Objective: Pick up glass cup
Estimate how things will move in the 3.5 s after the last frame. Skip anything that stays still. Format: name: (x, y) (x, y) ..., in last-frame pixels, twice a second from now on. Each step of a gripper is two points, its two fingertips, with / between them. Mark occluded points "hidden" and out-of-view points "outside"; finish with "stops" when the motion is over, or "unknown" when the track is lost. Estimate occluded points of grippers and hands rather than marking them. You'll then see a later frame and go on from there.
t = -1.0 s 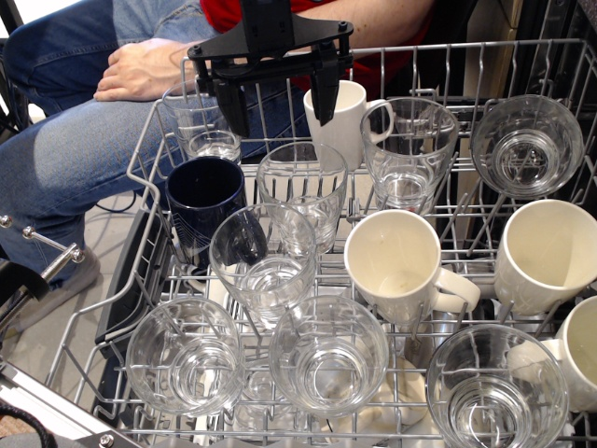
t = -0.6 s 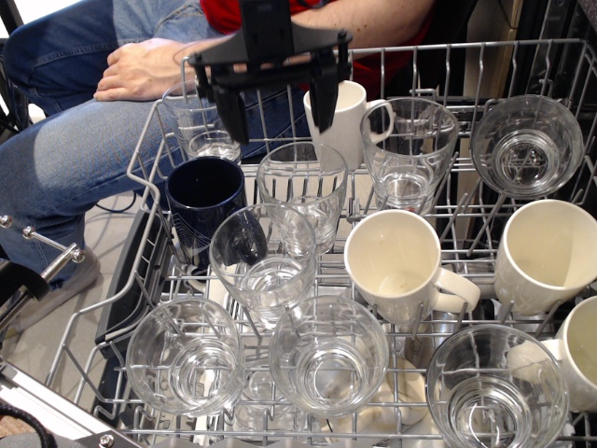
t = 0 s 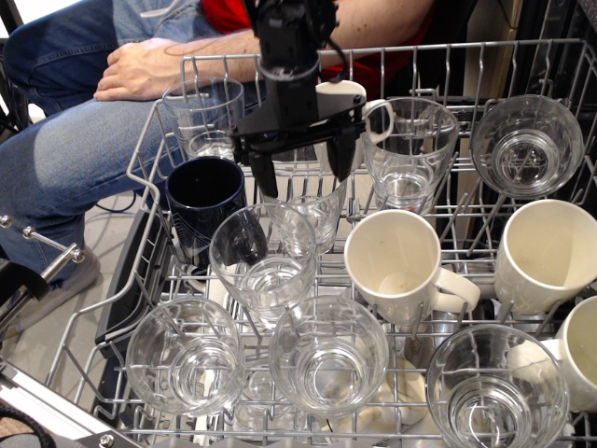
clear glass cup: (264, 264) (264, 264) (264, 264) (264, 264) (265, 265) (259, 259) (245, 230) (235, 182)
black robot gripper: (272, 198)/(341, 180) (276, 219)/(340, 201) (279, 241)/(339, 223) (282, 263)/(338, 244) (294, 267)/(327, 257) (301, 252)/(318, 249) (287, 215)/(309, 213) (284, 164)/(309, 165)

